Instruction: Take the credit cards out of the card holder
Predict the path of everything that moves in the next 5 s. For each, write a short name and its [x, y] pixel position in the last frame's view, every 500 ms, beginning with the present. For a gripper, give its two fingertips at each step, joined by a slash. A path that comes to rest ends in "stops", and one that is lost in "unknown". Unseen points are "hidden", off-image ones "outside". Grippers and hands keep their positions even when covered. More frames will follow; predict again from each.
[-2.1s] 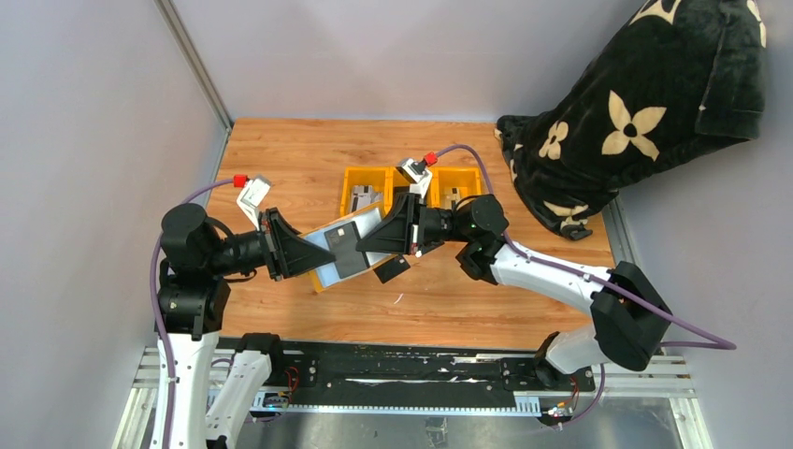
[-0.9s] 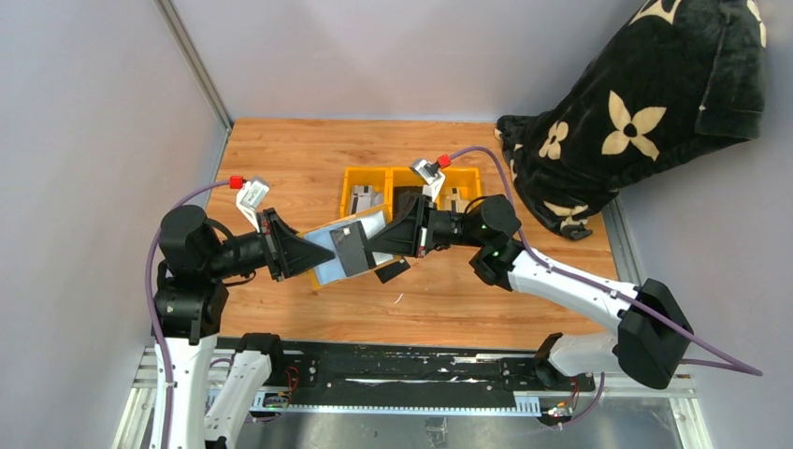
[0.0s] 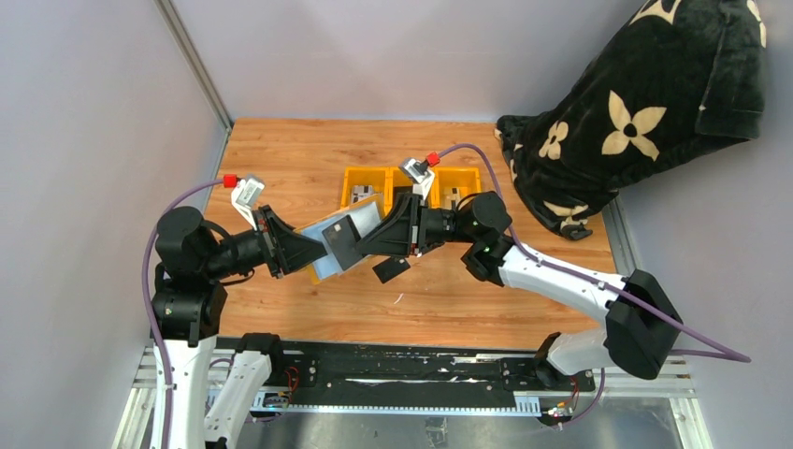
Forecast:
yellow card holder with clear sleeves: [342, 239] [343, 239] [343, 238] [343, 239] [344, 241] [346, 244] [345, 243] [342, 242] [338, 240] [337, 250] [336, 265]
black credit card: [344, 243] [344, 244] [343, 244] [343, 245] [341, 247] [349, 246] [362, 239] [375, 232] [398, 211] [416, 196] [415, 200]
robot's left gripper: [330, 244]/[331, 245] [330, 246]/[331, 246] [330, 246]/[331, 247] [331, 247]/[331, 248] [331, 247]/[331, 248] [331, 247]/[331, 248] [330, 249]/[331, 250] [329, 247]/[330, 248] [326, 243]/[326, 245] [321, 257]/[322, 259] [320, 272]/[321, 274]
robot's right gripper: [359, 247]/[356, 245] [362, 241]/[361, 236] [362, 239]/[361, 233] [357, 237]/[355, 232] [355, 243]/[354, 243] [362, 244]/[362, 244] [374, 235]/[374, 235] [383, 230]/[383, 230] [415, 199]/[415, 199] [430, 189]/[430, 189] [416, 194]/[416, 194]

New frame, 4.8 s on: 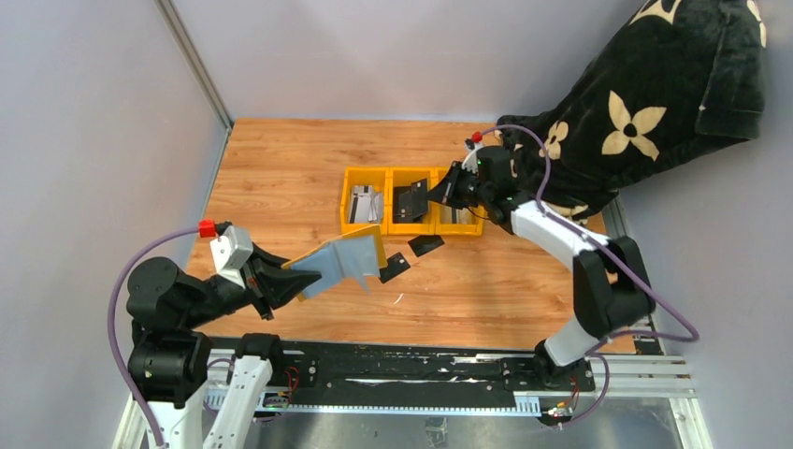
yellow card holder with clear sleeves: [337, 262] [336, 269] [332, 274] [330, 278] [315, 281] [308, 283] [334, 266] [349, 288] [351, 297] [346, 308] [346, 309]
robot's left gripper: [319, 268]/[320, 270] [318, 275]/[319, 277] [314, 274]/[315, 276] [314, 277]/[314, 278] [313, 279]/[314, 281] [305, 270]/[311, 284] [300, 256]/[314, 290] [271, 205]/[305, 234] [250, 202]/[290, 217] [249, 207]/[287, 215] [269, 216]/[302, 220]
robot's right gripper: [426, 195]/[426, 195] [408, 191]/[419, 195] [378, 196]/[385, 176] [360, 305]/[354, 259] [319, 294]/[319, 281] [312, 269]/[312, 269] [327, 237]/[327, 236] [343, 272]/[346, 270] [351, 276]/[373, 260] [439, 220]/[473, 208] [550, 234]/[584, 251]

